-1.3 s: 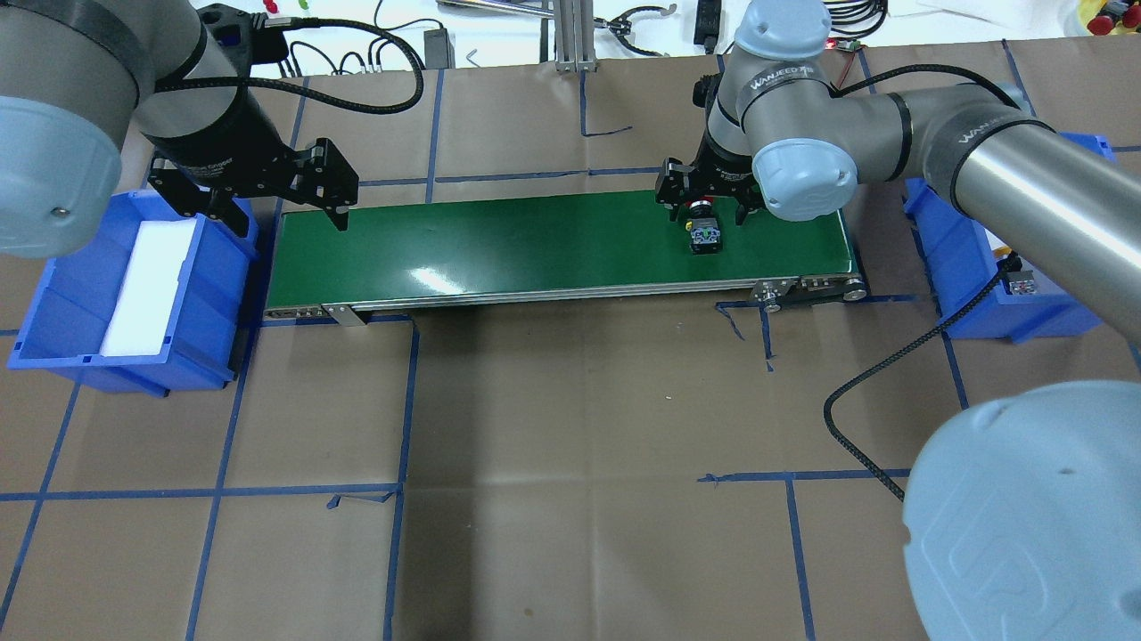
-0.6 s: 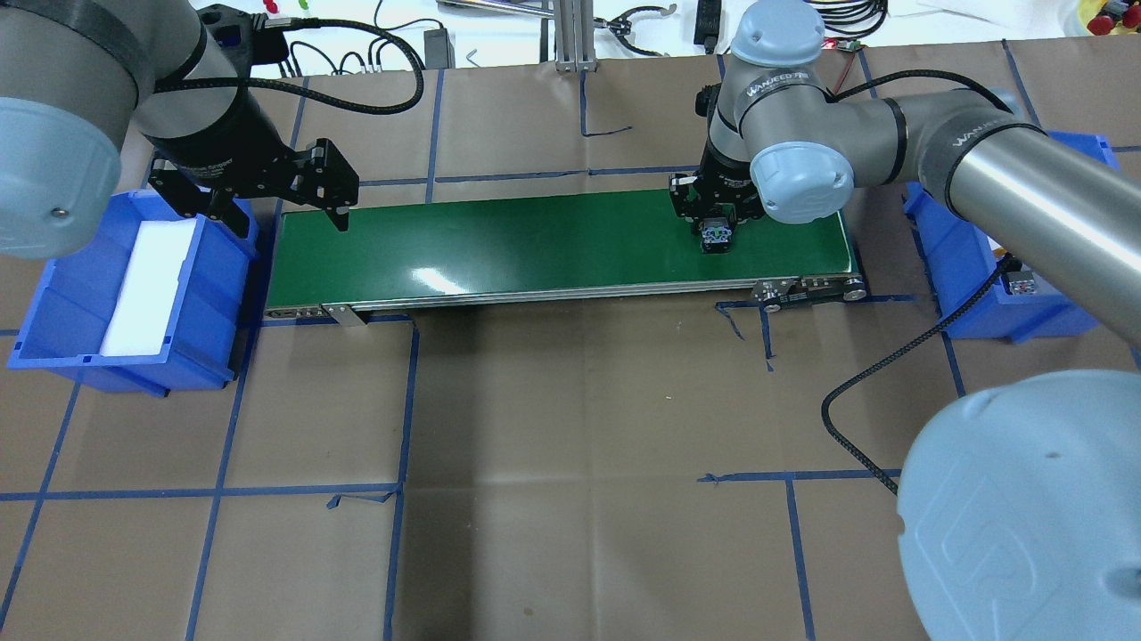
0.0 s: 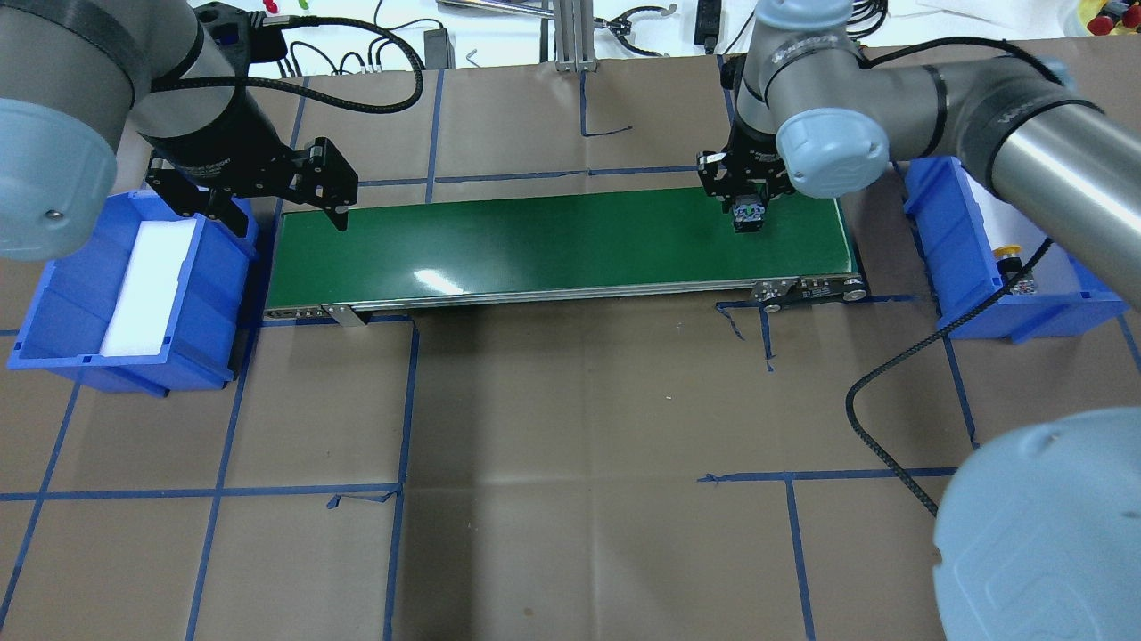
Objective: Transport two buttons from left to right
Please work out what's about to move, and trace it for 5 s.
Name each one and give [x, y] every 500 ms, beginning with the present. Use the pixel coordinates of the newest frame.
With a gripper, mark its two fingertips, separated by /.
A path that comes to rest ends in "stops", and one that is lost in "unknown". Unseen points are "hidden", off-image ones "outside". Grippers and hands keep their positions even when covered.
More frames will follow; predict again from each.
red-capped black push button: [747, 208] [896, 158] [1065, 154] [1073, 165] [1045, 186] [1024, 198] [1008, 204] [997, 208] stops
robot's right gripper: [731, 206]/[762, 206] [879, 149]/[917, 147] [1033, 151]/[1070, 146] [1046, 162]/[1078, 156] [1019, 190]/[1049, 184] [1000, 199]/[1028, 194] [984, 213]/[1011, 208] [975, 210]/[1016, 202] [986, 188]/[1048, 176] [1021, 122]/[1096, 104] [962, 93]/[1046, 90]

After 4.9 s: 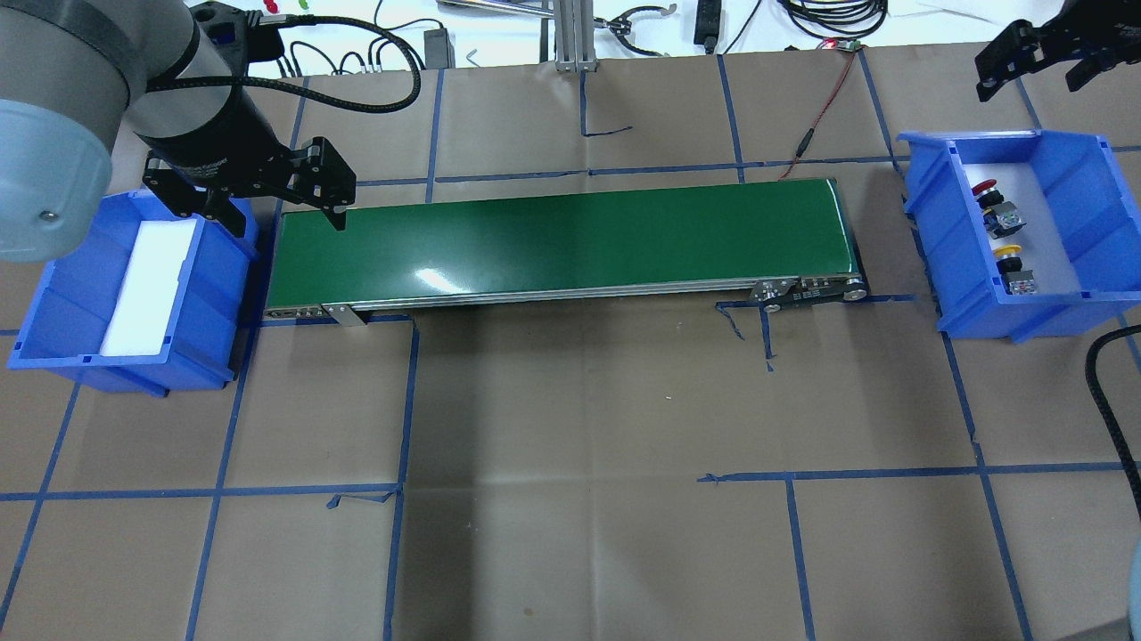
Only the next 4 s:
robot's right gripper: [987, 93]/[1069, 83] [848, 105]/[936, 111] [733, 132]/[825, 134] [746, 165]/[843, 168] [761, 206]/[862, 212] [763, 243]/[863, 248] [763, 245]/[863, 250] [762, 245]/[862, 251] [760, 254]/[859, 259]

